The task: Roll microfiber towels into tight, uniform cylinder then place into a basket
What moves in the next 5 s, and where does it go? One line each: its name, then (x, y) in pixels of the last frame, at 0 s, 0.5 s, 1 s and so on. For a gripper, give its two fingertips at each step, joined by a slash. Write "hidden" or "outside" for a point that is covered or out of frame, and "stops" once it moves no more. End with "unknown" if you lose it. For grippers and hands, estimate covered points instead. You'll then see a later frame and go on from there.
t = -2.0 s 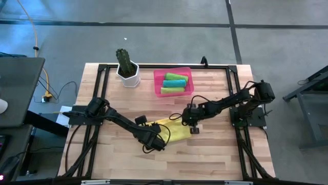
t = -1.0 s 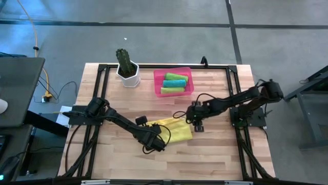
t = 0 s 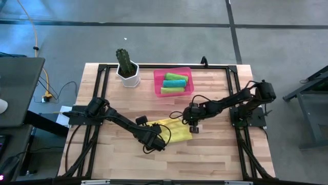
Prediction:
robot's right gripper: (186, 122)/(187, 120) (187, 122)/(187, 120) (189, 122)/(189, 119) (189, 121)/(189, 119) (190, 119)/(190, 118) (184, 123)/(183, 118) (181, 122)/(180, 118) (183, 123)/(183, 120) (185, 120)/(185, 120) (184, 116)/(184, 116) (183, 116)/(183, 116)

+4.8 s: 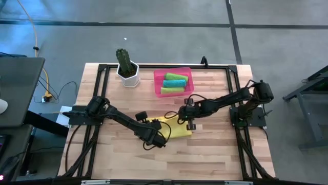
yellow microfiber towel: (167, 127) (167, 127) (167, 127) (165, 126) (164, 124) (162, 123) stops
robot's left gripper: (147, 124)/(147, 124) (147, 124)/(147, 124) (147, 124)/(147, 124) (148, 122)/(148, 122) (146, 117)/(146, 117) (146, 112)/(146, 112) (147, 111)/(147, 111) (143, 108)/(143, 108) (142, 107)/(144, 111) (145, 116)/(146, 120) (142, 120)/(143, 125)
robot's right gripper: (183, 116)/(183, 116) (184, 116)/(184, 114) (186, 120)/(185, 115) (184, 128)/(184, 123) stops

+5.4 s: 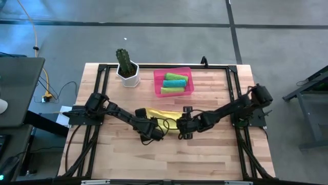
yellow microfiber towel: (162, 121) (162, 121) (162, 121) (162, 123) (162, 124) (162, 125) (162, 126) (159, 128) (158, 128) stops
robot's left gripper: (143, 120)/(144, 124) (143, 122)/(144, 126) (144, 122)/(145, 126) (149, 121)/(150, 126) (152, 132)/(153, 136) (154, 145)/(154, 150) (152, 158)/(153, 164) (153, 160)/(154, 166) (154, 161)/(155, 167) (156, 159)/(157, 164) (155, 159)/(157, 164)
robot's right gripper: (180, 124)/(180, 118) (181, 119)/(181, 114) (183, 118)/(184, 114) (179, 130)/(180, 125) (181, 138)/(181, 133) (171, 150)/(171, 144) (181, 140)/(178, 136) (171, 144)/(170, 139) (159, 142)/(158, 137) (179, 141)/(177, 136) (170, 148)/(169, 143)

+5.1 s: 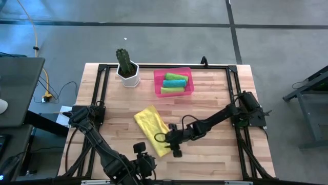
yellow microfiber towel: (156, 131) (156, 131) (156, 130) (158, 127) (161, 127) (164, 124) (168, 122) (178, 126) stops
robot's left gripper: (155, 159)/(156, 165) (154, 162)/(155, 168) (154, 161)/(155, 167) (154, 161)/(155, 167) (153, 162)/(154, 167) (154, 162)/(155, 168) (154, 162)/(155, 168) (154, 162)/(154, 168) (156, 158)/(157, 164) (157, 157)/(158, 162) (164, 144)/(165, 149)
robot's right gripper: (165, 148)/(165, 143) (163, 136)/(161, 131) (162, 128)/(161, 123) (166, 123)/(165, 119) (166, 135)/(164, 131) (165, 131)/(163, 126) (171, 127)/(173, 123) (176, 132)/(177, 128) (183, 137)/(183, 132) (197, 125)/(198, 120) (197, 129)/(197, 125)

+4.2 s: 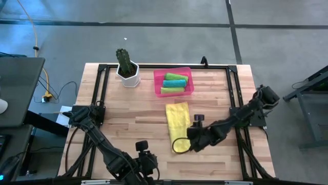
robot's left gripper: (157, 157)/(158, 163) (159, 153)/(160, 158) (166, 135)/(167, 140) (180, 151)/(179, 156) (180, 150)/(179, 155) (181, 145)/(180, 150) (182, 141)/(182, 145) (173, 145)/(172, 149) stops
robot's right gripper: (189, 133)/(189, 127) (196, 126)/(197, 121) (199, 129)/(199, 125) (200, 129)/(200, 124) (200, 129)/(200, 124) (200, 129)/(200, 124) (200, 129)/(200, 124) (200, 129)/(200, 124) (198, 130)/(198, 125) (197, 133)/(196, 128) (197, 139)/(195, 134)

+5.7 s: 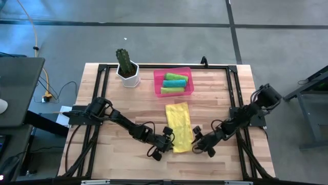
yellow microfiber towel: (180, 127) (181, 128) (178, 128) (177, 129) (176, 129) (175, 130) (175, 130) (175, 130) (174, 130) (172, 133) (170, 128)
robot's left gripper: (173, 146)/(172, 149) (173, 146)/(172, 149) (173, 148)/(172, 151) (174, 148)/(174, 151) (174, 150)/(175, 153) (173, 153)/(172, 157) (175, 153)/(172, 159) (178, 152)/(176, 158) (176, 152)/(176, 157) (176, 157)/(176, 158) (171, 151)/(171, 151)
robot's right gripper: (194, 148)/(191, 144) (192, 147)/(192, 146) (191, 146)/(191, 146) (190, 144)/(190, 144) (190, 144)/(190, 144) (190, 143)/(190, 143) (191, 143)/(191, 143) (191, 143)/(191, 143) (191, 142)/(191, 142) (190, 143)/(190, 143) (188, 139)/(188, 139)

